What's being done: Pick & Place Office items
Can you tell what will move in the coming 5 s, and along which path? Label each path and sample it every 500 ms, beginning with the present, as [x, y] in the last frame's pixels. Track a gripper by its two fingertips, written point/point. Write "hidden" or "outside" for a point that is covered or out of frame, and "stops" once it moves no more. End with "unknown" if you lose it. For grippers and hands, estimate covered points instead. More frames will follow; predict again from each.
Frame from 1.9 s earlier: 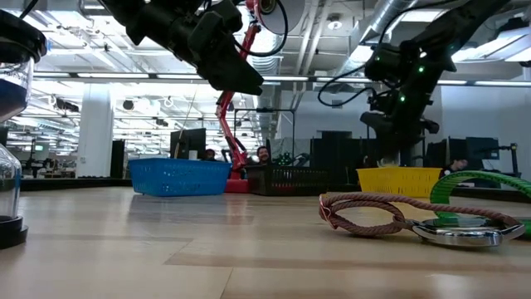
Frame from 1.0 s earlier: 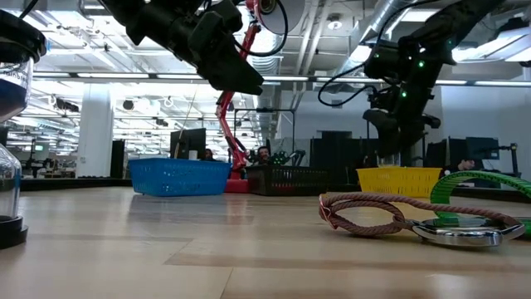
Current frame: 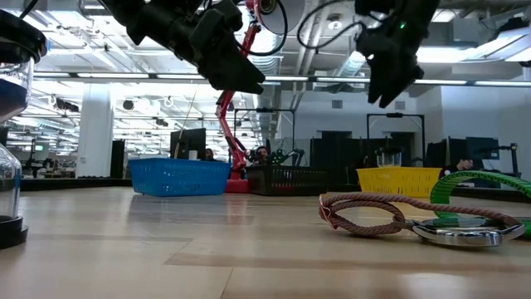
robot's left gripper: [262, 91]/[263, 81] [262, 92]/[265, 79] [261, 93]/[266, 78] [269, 78]/[272, 59] [275, 53]/[271, 29] [281, 29]/[275, 1] [282, 5]/outside outside [416, 26]/outside [395, 222]/[407, 231] [391, 226]/[397, 241]
robot's right gripper: [370, 104]/[380, 108] [391, 83]/[392, 94] [386, 82]/[389, 95] [355, 97]/[349, 106] [334, 118]/[328, 122] [331, 115]/[326, 119] [331, 115]/[326, 119] [331, 115]/[326, 119] [331, 116]/[325, 119] [333, 121]/[330, 127] [344, 134]/[340, 141]

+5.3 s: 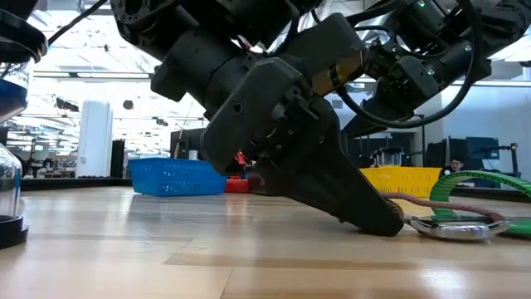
silver watch with brown cord: [416, 217] [326, 171] [197, 102] [194, 119] [190, 136] hidden hidden hidden hidden hidden hidden
robot's left gripper: [392, 226]/[395, 235] [317, 154]/[317, 154] [196, 107]/[197, 107] [177, 139]/[179, 138] [181, 144]/[183, 142] [186, 168]/[187, 167] [190, 156]/[196, 154] [197, 110]/[203, 102] [199, 104]/[205, 96] outside outside
robot's right gripper: [344, 132]/[339, 139] [344, 133]/[339, 138] [340, 127]/[335, 133] [323, 112]/[323, 118] [325, 109]/[323, 117] [325, 108]/[323, 115] [325, 109]/[323, 116] [329, 104]/[324, 112] [344, 109]/[335, 119] [344, 112]/[334, 120] [334, 120]/[328, 124]

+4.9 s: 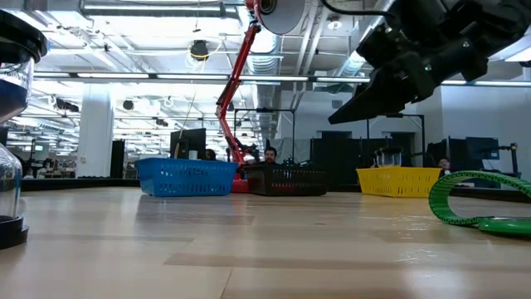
small dark item: hidden hidden hidden hidden hidden hidden hidden hidden hidden [244, 102] [265, 145]
robot's left gripper: outside outside outside outside outside outside outside [97, 112]/[112, 95] [192, 100]/[204, 91] [256, 98]/[266, 90] [263, 141]/[273, 138]
robot's right gripper: [335, 119]/[329, 122] [335, 119]/[329, 124] [325, 111]/[321, 112] [324, 116]/[321, 116] stops

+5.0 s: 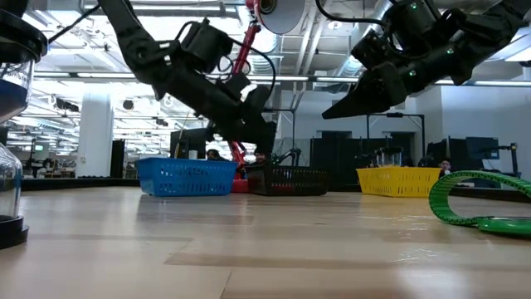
small dark item: [265, 145] [270, 159] hidden hidden hidden hidden hidden hidden hidden hidden hidden
robot's left gripper: [263, 141]/[273, 138] [267, 153]/[278, 151] [266, 153]/[279, 151] [269, 150]/[281, 147] [270, 133]/[283, 129] [276, 96]/[288, 87] [293, 74]/[299, 58] [279, 33]/[279, 7] outside outside outside
robot's right gripper: [324, 116]/[322, 117] [324, 115]/[321, 117] [324, 116]/[322, 117] [324, 116]/[322, 117] [324, 116]/[322, 118] [324, 116]/[322, 119] [329, 126]/[327, 128] stops

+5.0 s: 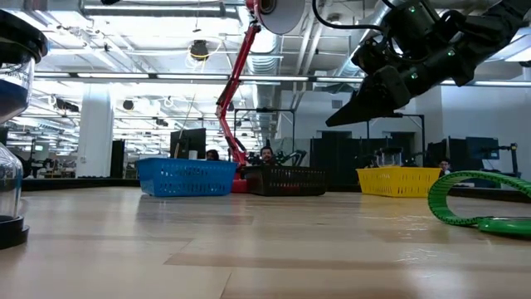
hourglass with blue sand: [5, 130] [5, 130] [5, 130] [5, 130] [5, 130] [2, 130] [4, 130] [7, 130] [46, 125] [110, 118] [182, 111]
robot's left gripper: outside [133, 10]/outside [144, 21]/outside [120, 22]/outside [88, 57]/outside [59, 83]/outside [57, 90]/outside [55, 121]/outside [56, 117]/outside [101, 121]/[49, 98] [205, 95]/[197, 80]

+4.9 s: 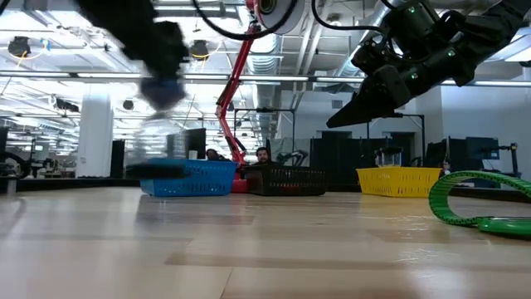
hourglass with blue sand: [160, 113] [268, 101] [295, 127] [309, 155] [309, 167] stops
robot's left gripper: [185, 99]/[171, 81] [278, 86]/[280, 78] [299, 95]/[306, 88] [318, 144]/[325, 140] [319, 146]/[328, 141] [320, 108]/[330, 97] [290, 71]/[295, 53] [249, 84]/[251, 71] [249, 71]/[250, 54] stops
robot's right gripper: [328, 123]/[326, 126] [347, 127]/[343, 129] [383, 97]/[377, 105] [385, 90]/[379, 98] [383, 103]/[378, 110] [381, 113]/[375, 120] [381, 131]/[376, 136] [372, 135]/[368, 140] [369, 134]/[367, 140] [353, 134]/[355, 142] [352, 133]/[355, 140]

